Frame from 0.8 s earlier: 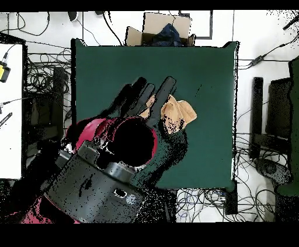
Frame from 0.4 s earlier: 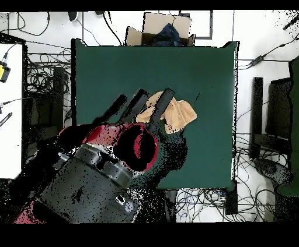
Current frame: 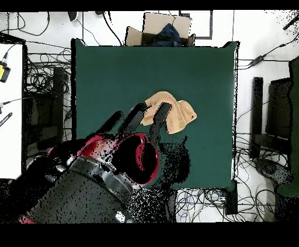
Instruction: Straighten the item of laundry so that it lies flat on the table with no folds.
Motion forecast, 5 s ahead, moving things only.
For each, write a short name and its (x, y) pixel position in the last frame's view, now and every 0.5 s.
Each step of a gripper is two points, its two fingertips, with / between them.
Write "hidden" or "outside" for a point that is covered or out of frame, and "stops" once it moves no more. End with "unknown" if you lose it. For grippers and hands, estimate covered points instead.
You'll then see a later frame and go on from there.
black two-finger robot gripper: (142, 105)/(166, 104) (130, 106)/(154, 105) (120, 119)/(141, 118) (107, 134)/(124, 134) (107, 136)/(121, 136) (105, 127)/(116, 126) (101, 123)/(110, 123) (101, 124)/(108, 124) (103, 127)/(109, 128) (99, 135)/(103, 134) (96, 149)/(99, 147)

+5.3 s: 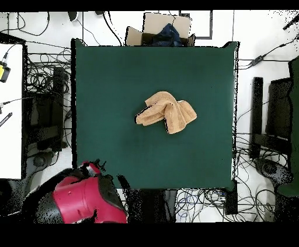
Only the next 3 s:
black two-finger robot gripper: (95, 162)/(99, 160) (105, 194)/(111, 195) (87, 168)/(96, 169) (72, 144)/(81, 144) (78, 142)/(84, 142) (86, 139)/(90, 139) (96, 140)/(99, 140)

